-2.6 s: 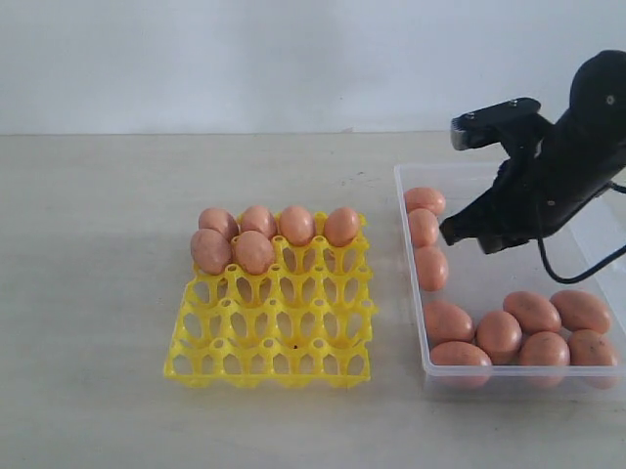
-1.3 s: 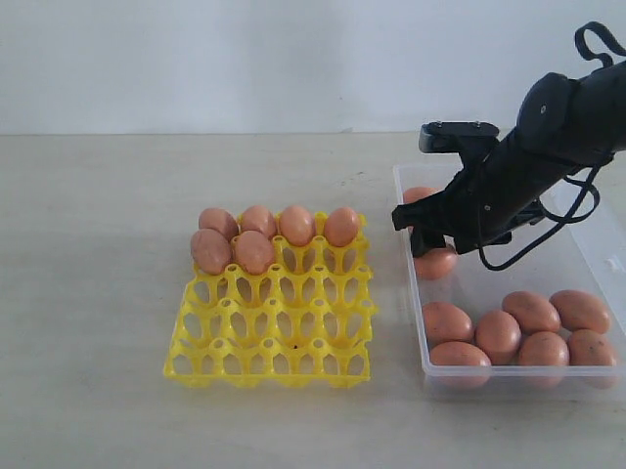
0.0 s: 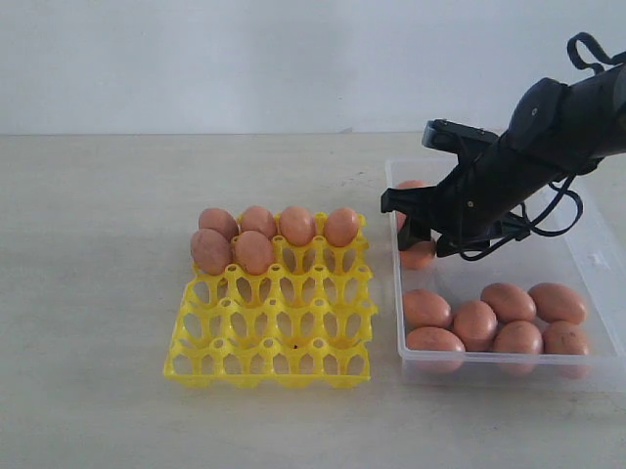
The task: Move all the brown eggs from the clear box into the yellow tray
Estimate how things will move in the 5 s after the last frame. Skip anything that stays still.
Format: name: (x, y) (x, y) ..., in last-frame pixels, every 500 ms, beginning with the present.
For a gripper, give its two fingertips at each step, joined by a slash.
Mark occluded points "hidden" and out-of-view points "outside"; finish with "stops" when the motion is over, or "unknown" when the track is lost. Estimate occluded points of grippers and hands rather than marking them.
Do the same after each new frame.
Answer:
brown egg: (417, 253) (416, 253) (428, 254) (432, 253) (433, 251) (443, 206) hidden hidden hidden (272, 207) (289, 222)
robot's right gripper: (403, 252)/(437, 258) (403, 253)/(436, 260) (403, 267)/(448, 271) (404, 261)/(450, 265) (412, 260)/(444, 262) (416, 238)/(450, 239) (401, 35)/(440, 27) (209, 94)/(241, 70) (203, 173)/(228, 154) (260, 241)/(280, 220) (274, 243)/(295, 221)

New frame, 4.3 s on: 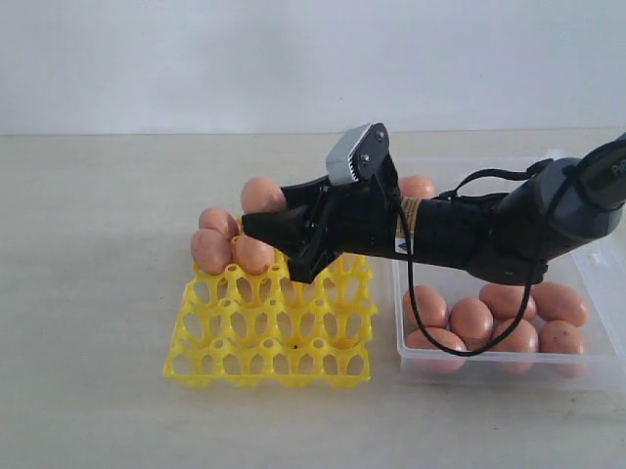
brown egg: (263, 198) (285, 219) (296, 228) (301, 228) (288, 152) (279, 187) (278, 216) (282, 229) (284, 231) (293, 241) (295, 245)
robot's right gripper: (245, 217)/(265, 196) (269, 240)/(290, 219) (282, 249)/(302, 227) (287, 251)/(308, 230) (266, 168)/(290, 160) (268, 188)/(291, 181) (260, 239)/(281, 224) (268, 251)/(289, 235) (268, 251)/(289, 236) (262, 258)/(290, 235) (259, 257)/(288, 234)

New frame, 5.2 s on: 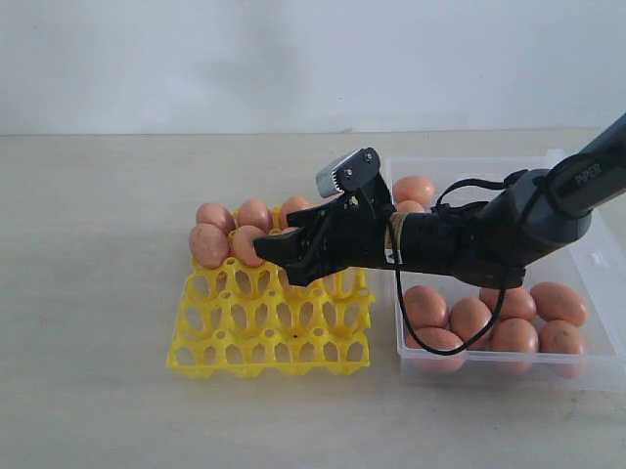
robot's right gripper: (257, 249)/(286, 226) (254, 231)/(284, 208) (249, 157)/(281, 139) (424, 84)/(426, 83) (386, 202)/(429, 200) (388, 223)/(430, 223) (381, 167)/(424, 168) (413, 160)/(417, 161) (401, 189)/(436, 197) (405, 217)/(439, 225) (416, 224)/(451, 228)

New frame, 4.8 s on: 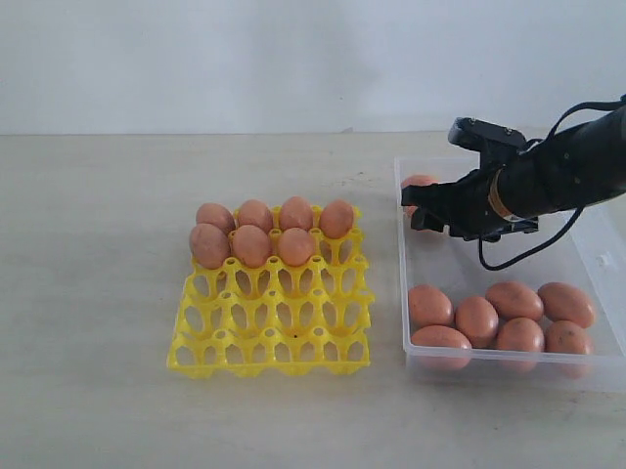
brown egg: (420, 212) (423, 208) (418, 211) (413, 213) (414, 212) (411, 215) (407, 219) (403, 220) (403, 217) (402, 218) (405, 227)
robot's right gripper: (411, 224)/(446, 231) (416, 230)/(449, 223) (422, 240)/(443, 213) (413, 250)/(433, 208) (401, 237)/(420, 194) (409, 235)/(422, 206) (406, 249)/(419, 221) (392, 238)/(417, 206) (394, 226)/(412, 207) (403, 212)/(415, 203) (390, 208)/(426, 190)

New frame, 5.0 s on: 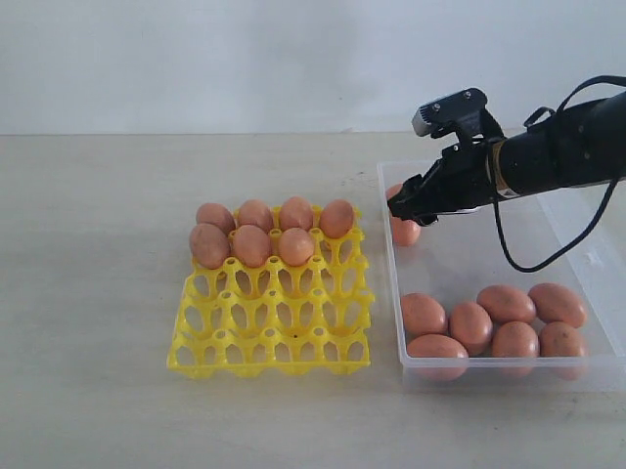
brown egg: (405, 227) (405, 227) (405, 228) (405, 229) (405, 227) (406, 226) (408, 206) (407, 107) (392, 44) (325, 121) (324, 178)
robot's right gripper: (390, 208)/(426, 190) (387, 214)/(416, 212) (387, 213)/(417, 218) (384, 224)/(422, 228) (389, 225)/(418, 230) (390, 225)/(417, 230) (397, 221)/(425, 223) (401, 158)/(431, 158) outside (274, 131)/(295, 114) (316, 200)/(340, 186)

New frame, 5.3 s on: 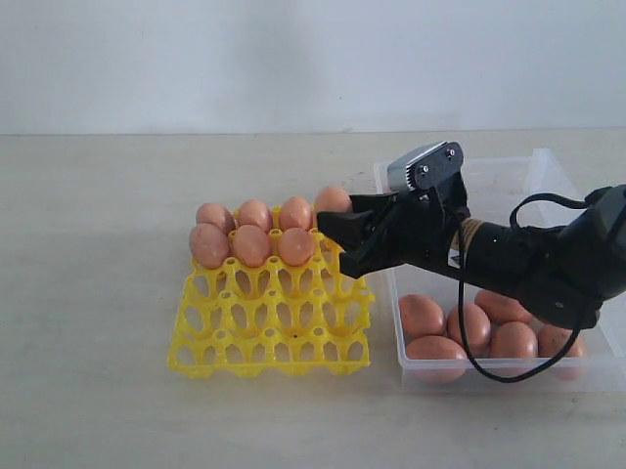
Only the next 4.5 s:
brown egg: (334, 208) (333, 225) (335, 225) (335, 226) (332, 228) (333, 232) (336, 238) stops
robot's right gripper: (321, 220)/(346, 206) (320, 237)/(345, 220) (326, 234)/(351, 218) (321, 241)/(346, 223) (319, 244)/(343, 226) (320, 246)/(344, 227) (313, 252)/(349, 223) (398, 157)/(400, 156) (442, 175)/(442, 175) (397, 173)/(397, 173)

